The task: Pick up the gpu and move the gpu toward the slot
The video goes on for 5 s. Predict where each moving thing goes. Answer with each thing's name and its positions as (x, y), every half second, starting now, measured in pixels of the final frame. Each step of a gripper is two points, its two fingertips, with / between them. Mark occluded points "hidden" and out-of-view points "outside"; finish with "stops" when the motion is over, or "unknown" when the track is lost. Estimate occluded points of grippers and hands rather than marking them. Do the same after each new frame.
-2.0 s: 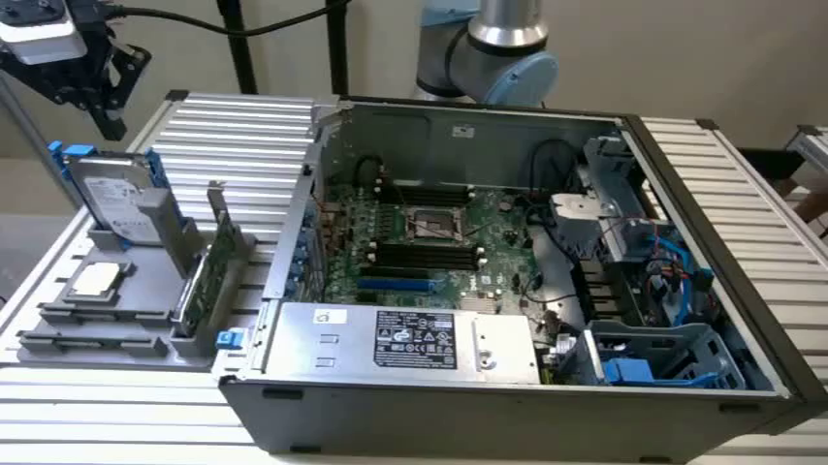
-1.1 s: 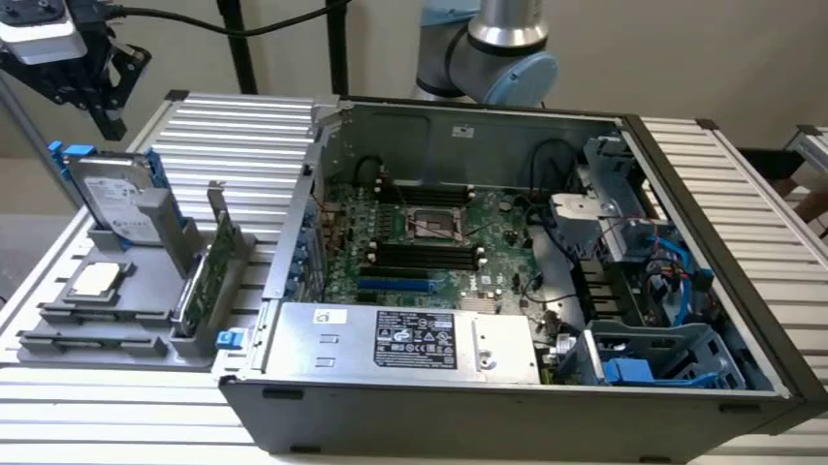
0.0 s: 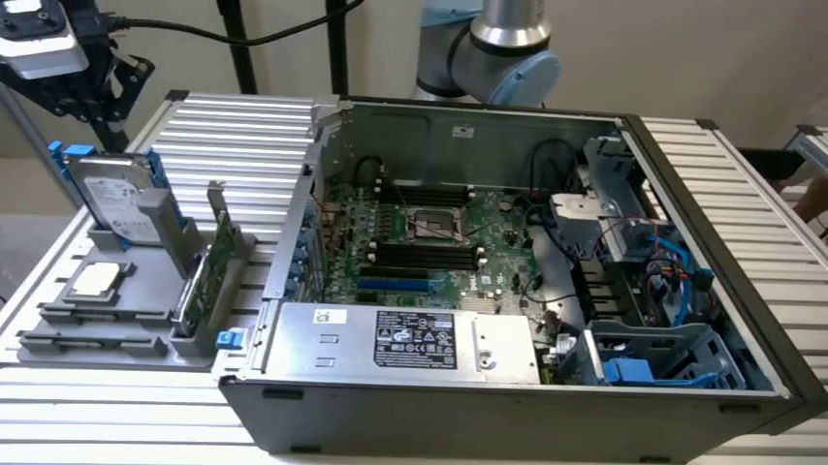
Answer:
gripper: (120, 153)/(119, 153) (128, 164)/(128, 164) (143, 173)/(143, 173) (162, 184)/(162, 184) (175, 197)/(175, 197) (178, 200)/(178, 200) (186, 201)/(171, 201) (195, 201)/(161, 200) (200, 205)/(159, 204) (201, 213)/(161, 212) (203, 219)/(164, 219)

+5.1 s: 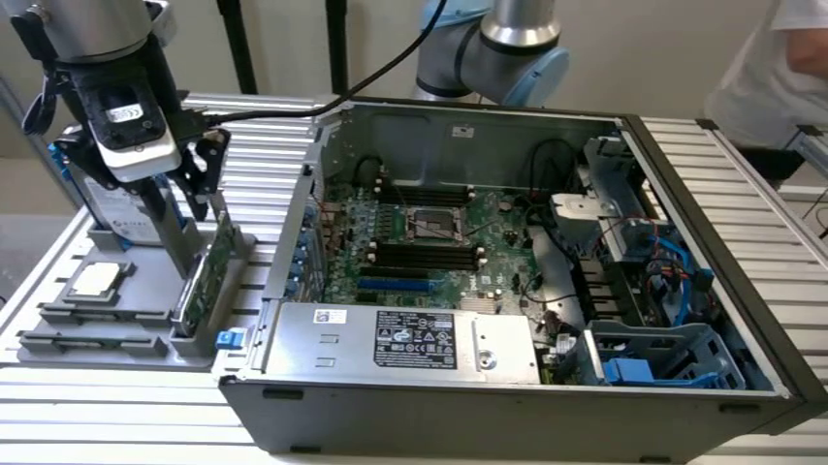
gripper: (203, 221)/(164, 220) (202, 227)/(164, 226) (203, 233)/(165, 232) (204, 238)/(167, 237) (207, 244)/(170, 243) (209, 250)/(173, 249) (210, 257)/(174, 256) (212, 265)/(176, 264) (214, 270)/(179, 269) (216, 275)/(182, 273) (218, 278)/(184, 276)

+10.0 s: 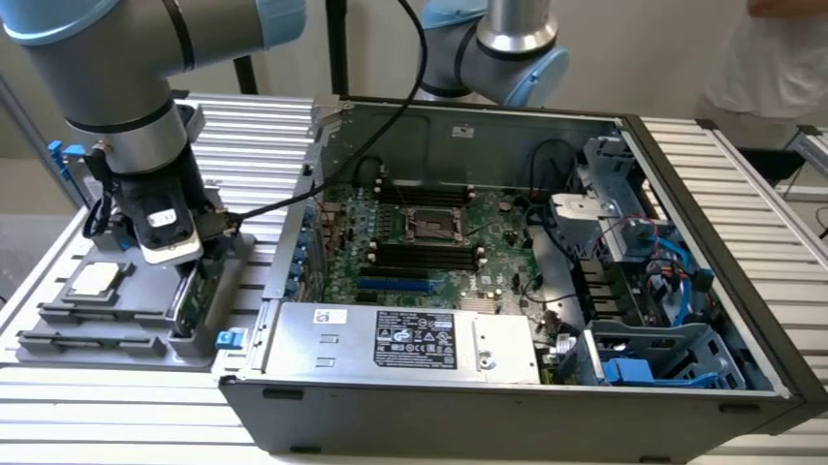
green graphics card: (206, 271) (200, 265) (195, 259) (190, 253) (186, 243) (184, 231) (182, 218) (195, 205) (210, 192) (229, 181) (252, 175)
gripper: (207, 276)/(192, 274) (205, 271)/(190, 270) (201, 264)/(186, 262) (196, 251)/(180, 250) (189, 238)/(173, 236) (186, 223)/(169, 222) (192, 209)/(174, 207) (204, 193)/(186, 192) (223, 176)/(204, 174) (243, 160)/(224, 158) (268, 151)/(248, 149)

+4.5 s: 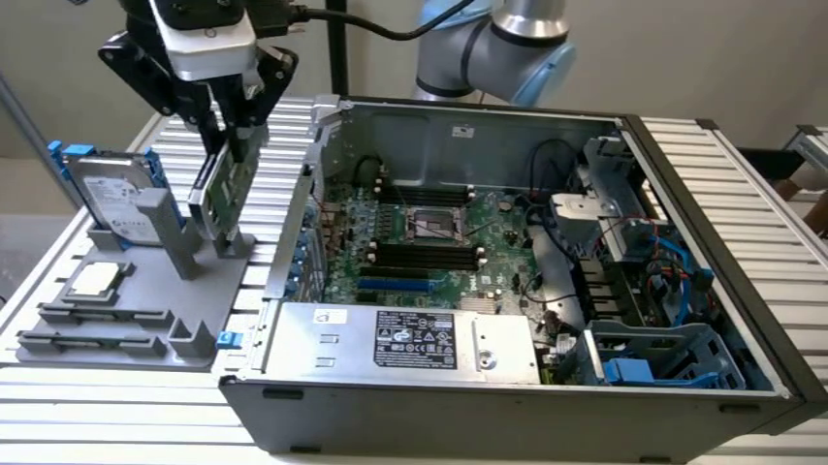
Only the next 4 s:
green graphics card: (229, 181) (252, 175) (277, 172) (302, 172) (328, 173) (354, 174) (383, 176) (411, 177) (436, 177)
gripper: (243, 160)/(224, 158) (268, 151)/(248, 149) (295, 149)/(275, 147) (322, 150)/(302, 148) (349, 151)/(329, 149) (375, 152)/(356, 151) (401, 154)/(382, 153) (427, 156)/(408, 154) (451, 156)/(433, 154)

